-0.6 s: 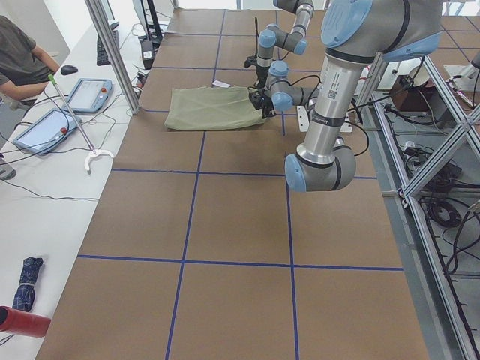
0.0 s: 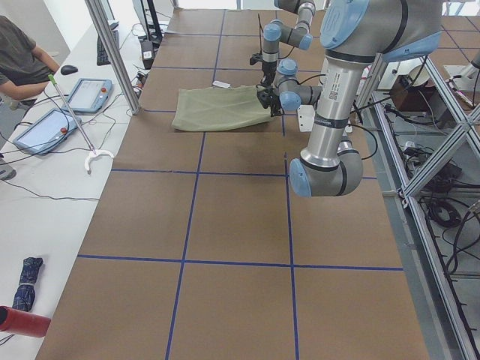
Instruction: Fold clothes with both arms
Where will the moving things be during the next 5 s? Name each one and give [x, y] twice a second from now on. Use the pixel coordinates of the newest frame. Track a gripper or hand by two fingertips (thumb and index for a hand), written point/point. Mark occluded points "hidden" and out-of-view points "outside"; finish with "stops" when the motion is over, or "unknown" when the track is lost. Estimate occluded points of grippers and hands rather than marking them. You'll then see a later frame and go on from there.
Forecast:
robot's left gripper: [272, 116]/[272, 115] [289, 109]/[288, 108] [276, 104]/[276, 103] [247, 107]/[247, 106] [224, 110]/[224, 110] [208, 115]/[207, 114] [182, 121]/[179, 114] [181, 124]/[177, 110] [174, 138]/[176, 122] [158, 177]/[169, 161] [159, 227]/[176, 210]
robot's right gripper: [267, 93]/[267, 93] [281, 86]/[281, 86] [267, 82]/[267, 82] [242, 82]/[243, 81] [226, 88]/[227, 88] [214, 92]/[214, 92] [198, 89]/[206, 86] [190, 81]/[202, 76] [197, 59]/[204, 53] [211, 28]/[213, 20] [226, 8]/[224, 2]

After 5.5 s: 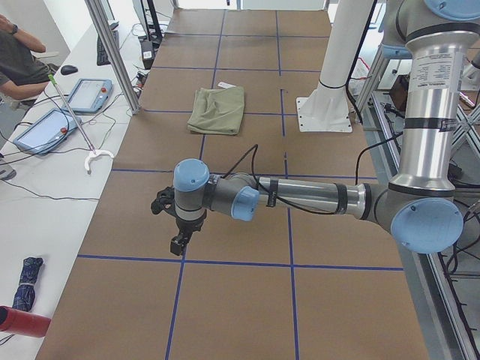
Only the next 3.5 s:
person's hand with wristwatch: [1, 25]/[0, 20] [1, 25]/[0, 20] [1, 25]/[0, 20] [1, 25]/[0, 20] [2, 26]/[1, 20] [4, 27]/[2, 20] [16, 34]/[16, 27] [59, 56]/[65, 57]
robot's left gripper: [181, 252]/[197, 230] [194, 266]/[207, 242] [202, 266]/[213, 241] [200, 264]/[212, 239] [199, 266]/[211, 240] [203, 270]/[211, 242] stops
robot's right gripper: [229, 7]/[227, 1] [231, 8]/[231, 2] [232, 8]/[232, 3] [233, 8]/[233, 3] [236, 8]/[237, 2] stops

